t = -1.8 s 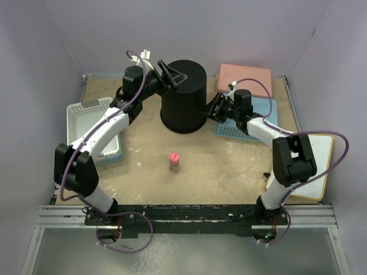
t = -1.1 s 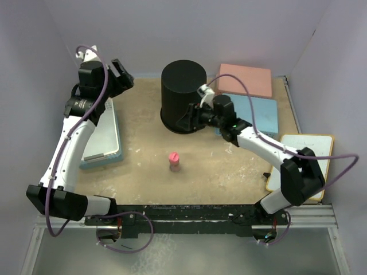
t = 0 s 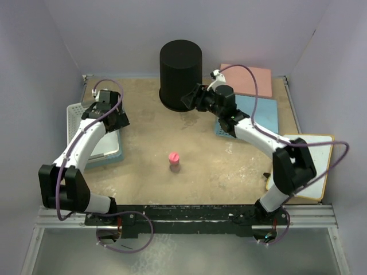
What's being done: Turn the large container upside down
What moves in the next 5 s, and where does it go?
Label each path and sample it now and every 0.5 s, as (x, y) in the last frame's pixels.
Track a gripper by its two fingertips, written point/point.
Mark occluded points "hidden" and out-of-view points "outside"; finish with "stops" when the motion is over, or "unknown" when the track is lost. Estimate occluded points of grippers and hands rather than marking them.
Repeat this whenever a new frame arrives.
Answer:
white perforated basket: (93, 130) (93, 130) (94, 130) (97, 128) (113, 108) (148, 93) (157, 97) (143, 94) (138, 91) (153, 101) (144, 116)
light blue perforated basket: (96, 137) (96, 137) (97, 137) (105, 134) (121, 128) (121, 128) (121, 128) (121, 128) (121, 128) (121, 128) (110, 131)
robot's left gripper: (108, 130)/(123, 124) (114, 128)/(116, 127) (112, 129)/(116, 128) (107, 109)/(108, 109) (125, 97)/(126, 97) (152, 85)/(153, 84) (157, 92)/(158, 92) (144, 91)/(145, 91) (138, 86)/(138, 85) (150, 93)/(150, 93) (130, 106)/(130, 105)
robot's right gripper: (183, 98)/(194, 99) (196, 110)/(208, 110) (197, 112)/(209, 112) (197, 115)/(209, 115) (197, 115)/(209, 115) (199, 116)/(211, 116) (202, 122)/(214, 122) (200, 131)/(212, 131) (197, 132)/(209, 132) (198, 130)/(210, 130) (199, 130)/(211, 129)

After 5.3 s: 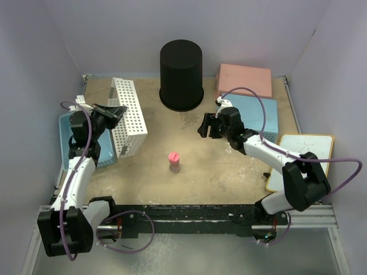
white perforated basket: (127, 117) (146, 117) (147, 118) (142, 119) (144, 123) (143, 130) (143, 133) (143, 133) (136, 121) (135, 111) (135, 111)
robot's left gripper: (125, 107)/(126, 107) (145, 104)/(145, 103) (137, 111)/(136, 111) (128, 116)/(129, 114) (122, 136)/(127, 130) (118, 122)/(130, 115) (142, 148)/(158, 147) (133, 162)/(150, 158) (125, 145)/(139, 138) (121, 129)/(135, 123) (120, 138)/(134, 132)
robot's right gripper: (199, 130)/(211, 130) (199, 130)/(211, 130) (199, 130)/(212, 130) (199, 130)/(212, 130) (199, 130)/(212, 129) (198, 128)/(211, 128) (184, 127)/(197, 124) (188, 126)/(201, 123) (189, 128)/(202, 126) stops

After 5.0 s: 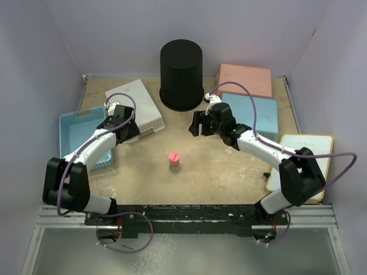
light blue perforated basket: (86, 139) (86, 139) (86, 139) (86, 139) (83, 135) (100, 110) (149, 78) (193, 86) (205, 121) (207, 134) (203, 146)
robot's left gripper: (120, 138)/(134, 132) (114, 120)/(129, 114) (96, 136)/(111, 129) (102, 140)/(108, 138) (101, 131)/(102, 130) (107, 106)/(108, 106) (150, 76)/(150, 76) (192, 94)/(192, 94) (201, 121)/(201, 121) (198, 131)/(198, 130) (193, 140)/(193, 139)
robot's right gripper: (190, 129)/(203, 126) (190, 129)/(203, 126) (190, 129)/(203, 127) (190, 129)/(203, 127) (190, 129)/(203, 127) (192, 126)/(205, 124) (207, 114)/(224, 112) (247, 109)/(269, 116) (254, 109)/(275, 117) (249, 110)/(271, 117) (246, 111)/(267, 117)

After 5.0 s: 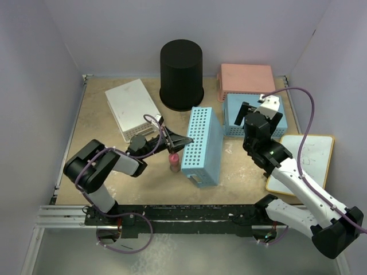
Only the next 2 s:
light blue perforated basket: (202, 147) (202, 147) (203, 144) (209, 154) (206, 156)
small bottle with pink cap: (174, 162) (174, 162) (174, 162) (172, 168) (169, 188)
robot's left gripper: (192, 140)/(192, 140) (192, 140)/(192, 140) (193, 139)/(194, 139) (178, 158)/(182, 157) (173, 148)/(178, 147)
robot's right gripper: (245, 111)/(267, 117) (241, 112)/(261, 117) (237, 113)/(258, 118) (234, 112)/(255, 117) (226, 115)/(246, 118)

